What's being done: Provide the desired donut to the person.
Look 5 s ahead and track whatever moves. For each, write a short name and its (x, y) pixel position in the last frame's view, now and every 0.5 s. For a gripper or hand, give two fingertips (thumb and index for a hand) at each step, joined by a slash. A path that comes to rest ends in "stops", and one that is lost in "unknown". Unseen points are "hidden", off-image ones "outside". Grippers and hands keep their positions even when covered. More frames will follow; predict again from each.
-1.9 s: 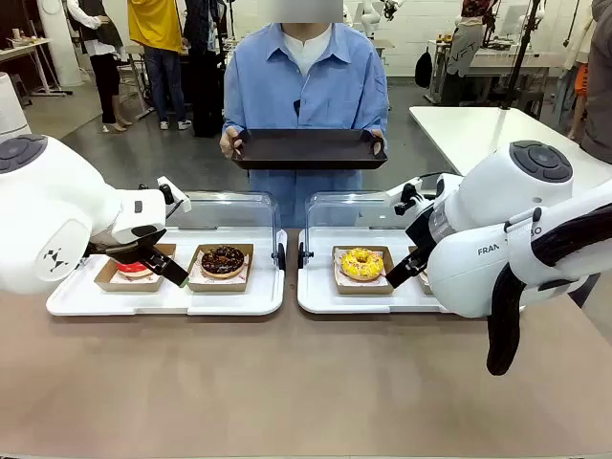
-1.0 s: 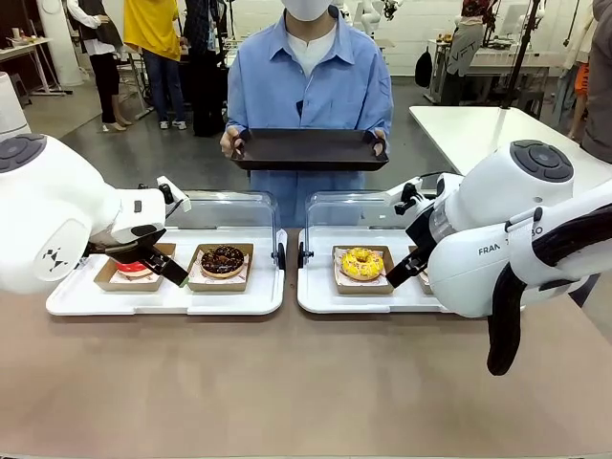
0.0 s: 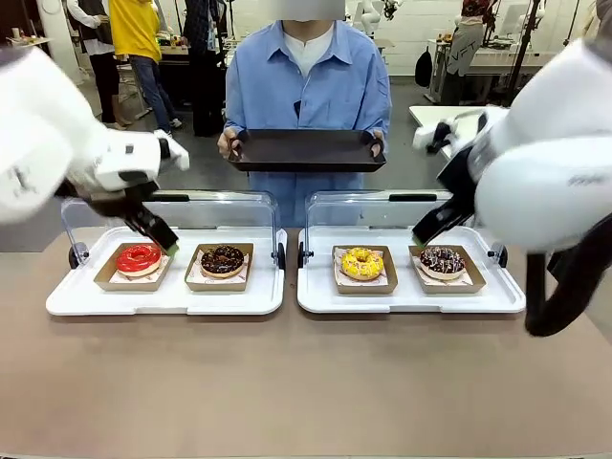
hand on the left: (235, 135)/(239, 144) (235, 134)/(240, 143) (237, 132)/(241, 142) (237, 132)/(240, 144) (238, 132)/(241, 144) (239, 131)/(243, 143) (242, 131)/(246, 143) (241, 130)/(245, 143) (225, 129)/(229, 143) (167, 126)/(166, 148) (108, 123)/(104, 153)
robot's left gripper: (172, 248)/(141, 225) (162, 195)/(128, 170) (162, 195)/(128, 171) (171, 184)/(156, 167) (85, 165)/(118, 150) (41, 136)/(72, 114) (5, 125)/(38, 99) outside/(21, 120) stops
robot's right gripper: (457, 220)/(419, 240) (482, 177)/(440, 196) (482, 184)/(441, 203) (464, 192)/(441, 203) (499, 192)/(511, 200) (542, 162)/(568, 170) (559, 165)/(590, 171) stops

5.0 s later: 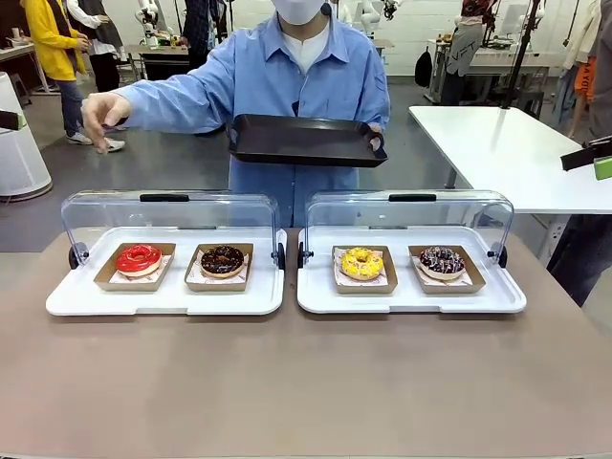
black serving tray: (308, 140) (301, 141) (293, 143) (287, 145) (286, 146) (294, 146) stops
hand on the left: (108, 123)/(104, 153) (111, 137)/(106, 167) (114, 151)/(109, 180) (116, 159)/(110, 188) (117, 157)/(111, 187) (123, 155)/(118, 183) (126, 153)/(121, 181) stops
hand on the right: (369, 126)/(372, 143) (362, 126)/(365, 143) (356, 125)/(359, 142) (351, 127)/(354, 143) (352, 127)/(355, 144) (361, 127)/(363, 144) stops
robot's left gripper: outside/(20, 123) outside/(20, 123) outside/(20, 123) outside/(15, 156) outside/(27, 209) (46, 269)/(74, 233) (75, 281)/(99, 249) (76, 279)/(99, 247) (77, 294)/(101, 262) (87, 295)/(109, 265) (96, 293)/(115, 264)

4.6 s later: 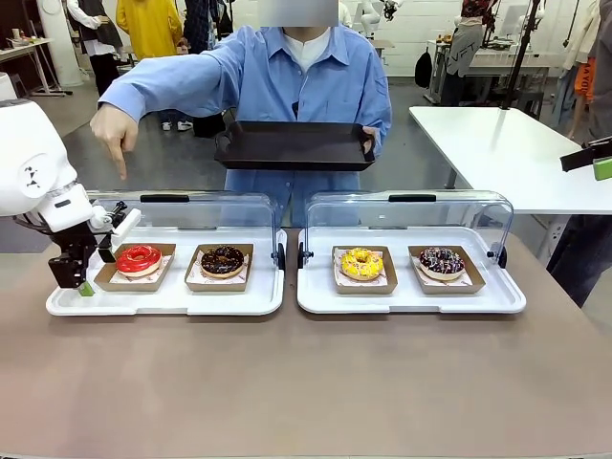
red glazed donut in cardboard box: (136, 266) (136, 266) (136, 266) (136, 266) (136, 266) (135, 267) (126, 268) (95, 265) (78, 238) (83, 191) (86, 194)
hand on the left: (128, 150)/(124, 179) (128, 150)/(124, 179) (129, 151)/(124, 180) (129, 151)/(124, 180) (128, 150)/(123, 179) (128, 150)/(122, 179) (127, 148)/(121, 177) (133, 146)/(128, 167) (168, 142)/(165, 155) (229, 135)/(227, 154) (230, 130)/(224, 145)
robot's left gripper: (89, 294)/(111, 263) (96, 294)/(116, 265) (94, 299)/(113, 270) (104, 294)/(108, 288) (105, 290)/(105, 290) (105, 288)/(105, 288) (96, 287)/(96, 287) (45, 286)/(45, 285) (19, 257)/(20, 257) (28, 211)/(29, 210) (32, 213)/(32, 212)

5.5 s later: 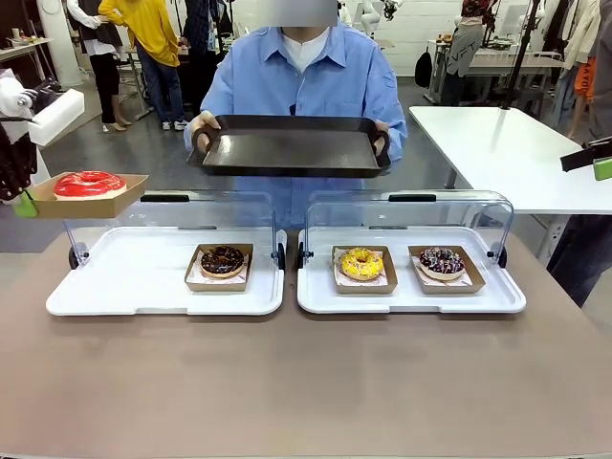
red glazed donut in cardboard box: (86, 195) (86, 195) (91, 186) (123, 163) (186, 140) (225, 139) (234, 147) (233, 152) (231, 157) (228, 157) (224, 157)
black serving tray: (289, 146) (283, 168) (283, 169) (284, 171) (282, 172) (281, 172) (281, 168) (280, 167) (279, 167) (277, 167) (274, 166)
hand on the left: (219, 126)/(208, 142) (209, 145)/(196, 164) (210, 147)/(196, 165) (210, 147)/(197, 166) (205, 148)/(194, 167) (202, 148)/(192, 167) (198, 145)/(191, 163) (197, 144)/(190, 162) (196, 144)/(190, 163) (195, 144)/(187, 164) (193, 143)/(184, 164)
hand on the right: (375, 122)/(377, 144) (376, 142)/(377, 164) (374, 144)/(378, 167) (372, 147)/(378, 169) (370, 147)/(375, 169) (367, 145)/(373, 168) (368, 141)/(374, 164) (367, 141)/(374, 163) (366, 141)/(373, 163) (364, 141)/(370, 162) (360, 140)/(367, 160)
robot's left gripper: (32, 213)/(32, 212) (32, 213)/(32, 212) (32, 212)/(33, 211) (61, 170)/(62, 169) (144, 150)/(144, 150) (195, 149)/(195, 149) (206, 157)/(206, 157) (202, 168)/(202, 167) (203, 173)/(206, 166) (201, 176)/(209, 157) (198, 177)/(209, 152)

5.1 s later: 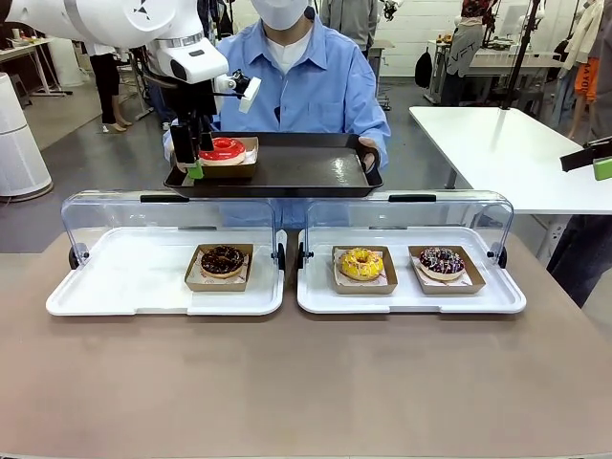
red glazed donut in cardboard box: (224, 157) (223, 159) (222, 160) (221, 159) (224, 156) (237, 139) (249, 148) (254, 153) (255, 152) (257, 152) (260, 153)
black serving tray: (274, 165) (274, 167) (274, 168) (274, 166) (275, 164) (284, 146) (290, 154) (295, 158) (296, 158) (298, 158) (301, 159)
hand on the left: (192, 142)/(184, 164) (195, 142)/(184, 165) (197, 142)/(184, 165) (196, 142)/(184, 164) (200, 139)/(188, 160) (212, 128)/(206, 143) (227, 136)/(220, 151) (232, 140)/(227, 156) (233, 140)/(227, 155) (230, 138)/(226, 155) (219, 135)/(221, 156)
hand on the right: (360, 140)/(366, 160) (361, 141)/(367, 161) (362, 141)/(368, 162) (362, 139)/(370, 160) (360, 138)/(368, 158) (358, 131)/(365, 144) (358, 138)/(364, 153) (360, 141)/(365, 158) stops
robot's left gripper: (198, 177)/(209, 152) (152, 170)/(173, 143) (60, 206)/(93, 172) (40, 217)/(72, 181) (41, 217)/(73, 181) (41, 217)/(73, 181) (39, 210)/(73, 176) (17, 203)/(45, 171) (4, 212)/(25, 187) outside/(17, 189) outside/(18, 186)

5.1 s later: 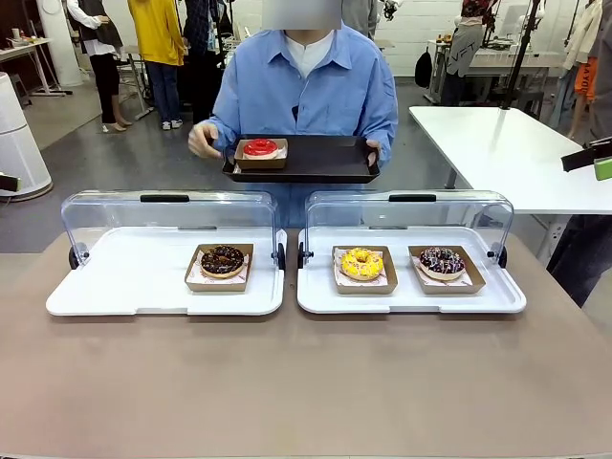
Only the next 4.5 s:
hand on the left: (217, 135)/(220, 156) (214, 126)/(212, 152) (219, 160)/(216, 192) (219, 159)/(215, 190) (215, 157)/(212, 188) (213, 156)/(211, 187) (214, 154)/(211, 185) (215, 153)/(212, 183) stops
robot's left gripper: outside/(19, 186) outside/(19, 186) outside/(19, 186) outside/(19, 186) outside/(19, 186) outside/(19, 186) outside/(19, 186) outside/(29, 184) (77, 249)/(106, 215) (139, 281)/(161, 249)

